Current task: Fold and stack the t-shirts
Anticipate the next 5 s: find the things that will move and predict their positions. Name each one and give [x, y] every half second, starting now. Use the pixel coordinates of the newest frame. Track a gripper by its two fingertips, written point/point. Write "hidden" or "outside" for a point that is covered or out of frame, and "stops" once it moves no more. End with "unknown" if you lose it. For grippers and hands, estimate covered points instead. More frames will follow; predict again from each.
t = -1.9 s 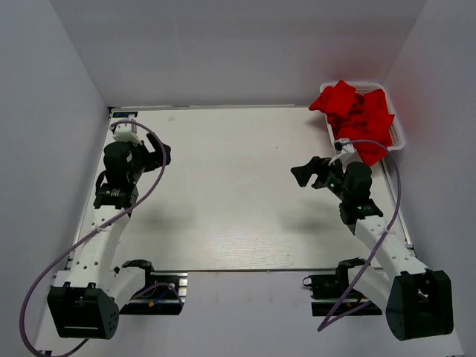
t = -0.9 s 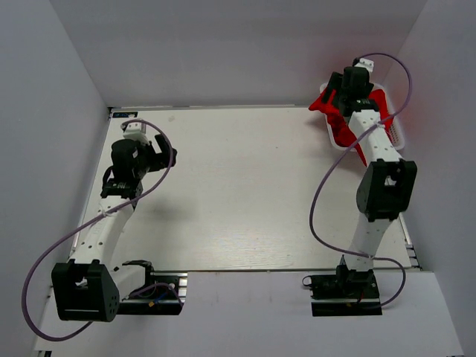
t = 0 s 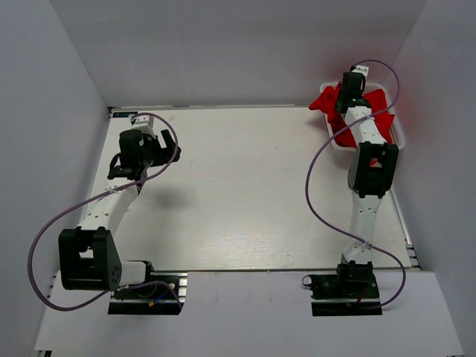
red t-shirt: [356, 106] [364, 90] [354, 78] [346, 67] [304, 100] [250, 148] [233, 169] stops
robot's left gripper: [158, 152]/[180, 149] [159, 148]/[181, 145] [160, 145]/[182, 143] [161, 144]/[183, 143] [162, 148]/[183, 146] [148, 155]/[169, 146] [156, 172]/[176, 161] [161, 173]/[181, 165] [144, 154]/[167, 146] [169, 163]/[189, 157] [188, 178]/[207, 174]
robot's right gripper: [346, 105]/[346, 105] [369, 58]/[369, 58] [377, 10]/[378, 10] outside outside [265, 86]/[265, 86] [233, 168]/[236, 167] [236, 160]/[254, 152] [282, 148]/[307, 147] [274, 159]/[298, 157] [268, 172]/[289, 172]

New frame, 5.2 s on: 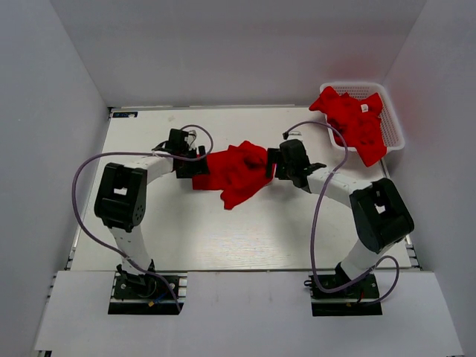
red t-shirt: [233, 172] [237, 169] [247, 145] [259, 129] [262, 123] [250, 147] [245, 158] stops
robot's left gripper: [193, 176]/[210, 174] [206, 174]/[206, 174] [182, 118]/[182, 118] [142, 88]/[142, 88] [86, 85]/[86, 85] [93, 81]/[93, 81] [159, 115]/[159, 115] [160, 115]/[180, 115] [168, 98]/[192, 99] [264, 167]/[283, 182] [291, 182]/[307, 199]
robot's right gripper: [267, 170]/[288, 171] [268, 167]/[268, 167] [304, 124]/[304, 124] [350, 92]/[350, 92] [402, 77]/[402, 77] [355, 96]/[355, 96] [296, 139]/[296, 139] [288, 131]/[308, 132] [302, 132]/[325, 136] [347, 165]/[369, 178] [376, 160]/[398, 179]

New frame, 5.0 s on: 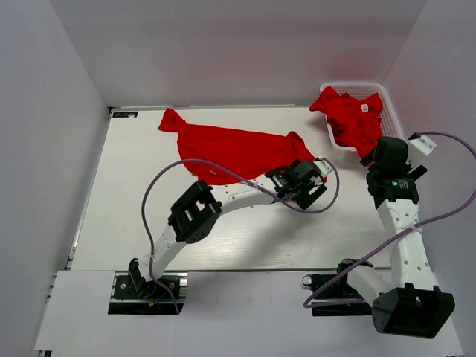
red t-shirt: [244, 161] [244, 161] [244, 161] [242, 161] [240, 160] [240, 159] [241, 146] [244, 121] [225, 128] [236, 191] [240, 203]
robot's left gripper: [291, 182]/[307, 199] [302, 196]/[307, 201] [293, 191]/[293, 191] [243, 137]/[243, 137] [214, 139]/[214, 139] [208, 138]/[208, 138] [197, 120]/[197, 120] [127, 64]/[127, 64] outside [66, 43]/[66, 43] [179, 113]/[179, 113]
robot's right gripper: [376, 160]/[398, 179] [375, 160]/[397, 178] [358, 163]/[380, 178] [324, 169]/[344, 179] [310, 173]/[330, 180] [317, 174]/[324, 176] [322, 155]/[322, 155] [352, 86]/[352, 86] [423, 66]/[423, 66] [390, 77]/[390, 77] [301, 138]/[302, 138]

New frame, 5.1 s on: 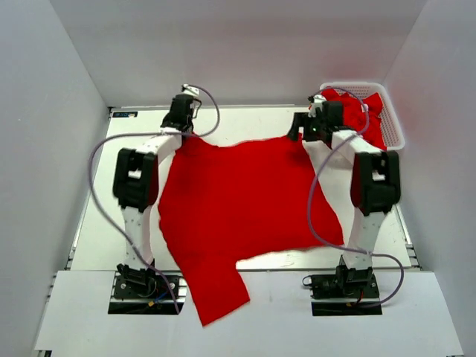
red t-shirt: [240, 205] [234, 193] [234, 193] [235, 193] [240, 190] [251, 186] [252, 185] [244, 178] [234, 170] stops
robot's left gripper: [172, 117]/[181, 119] [165, 103]/[187, 104] [162, 146]/[185, 144] [161, 158]/[184, 154] [154, 167]/[176, 161] [153, 177]/[173, 171] [164, 170]/[175, 167] [166, 147]/[167, 147] [153, 142]/[172, 137] [145, 145]/[168, 137] [171, 222]/[193, 213]
robot's right gripper: [288, 135]/[305, 134] [280, 128]/[298, 125] [268, 142]/[286, 139] [260, 160]/[278, 159] [279, 155]/[298, 158] [285, 156]/[304, 159] [285, 158]/[304, 160] [277, 157]/[296, 159] [273, 155]/[292, 155] [288, 154]/[310, 157] [301, 177]/[324, 184]

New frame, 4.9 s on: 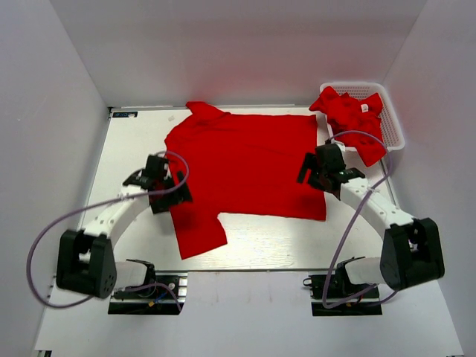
red t-shirt: [234, 170] [234, 170] [234, 170] [234, 170] [234, 169] [234, 169] [235, 168] [237, 165] [240, 159] [243, 154] [243, 151]
robot's left gripper: [170, 210]/[192, 201] [173, 252]/[195, 243] [186, 256]/[193, 254] [188, 253]/[188, 253] [188, 249]/[188, 249] [189, 246]/[189, 246] [192, 236]/[192, 236] [199, 204]/[199, 204] [200, 168]/[200, 168] [196, 149]/[196, 149] [195, 140]/[195, 140]
robot's right gripper: [301, 179]/[323, 186] [308, 177]/[330, 185] [308, 179]/[331, 187] [307, 188]/[329, 195] [310, 208]/[332, 217] [309, 209]/[328, 218] [316, 213]/[316, 213] [314, 202]/[314, 202] [312, 182]/[312, 182] [313, 174]/[313, 174] [314, 168]/[314, 168]

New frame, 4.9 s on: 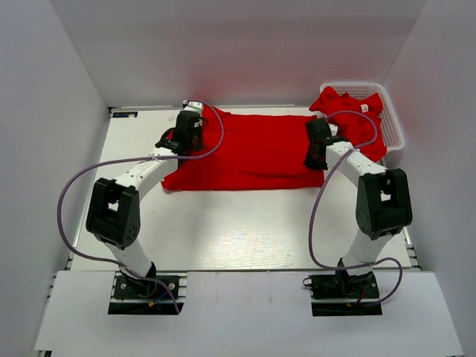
red t-shirt: [243, 151] [244, 150] [244, 150] [244, 150] [244, 150] [244, 150] [239, 174] [234, 194] [233, 199] stops
robot's left gripper: [195, 140]/[195, 140] [193, 134]/[193, 134] [195, 130]/[197, 130] [182, 121]/[203, 120] [182, 132]/[203, 131] [191, 160]/[211, 159] [179, 195]/[200, 191] [168, 209]/[190, 200] [180, 195]/[201, 189] [192, 195]/[212, 191] [196, 174]/[216, 171]
robot's right gripper: [313, 168]/[313, 168] [316, 168]/[316, 168] [314, 168]/[322, 170] [305, 158]/[326, 163] [291, 164]/[312, 167] [288, 171]/[308, 175] [291, 191]/[311, 196] [286, 213]/[306, 217] [286, 202]/[306, 207] [284, 200]/[305, 206] [285, 193]/[306, 199]

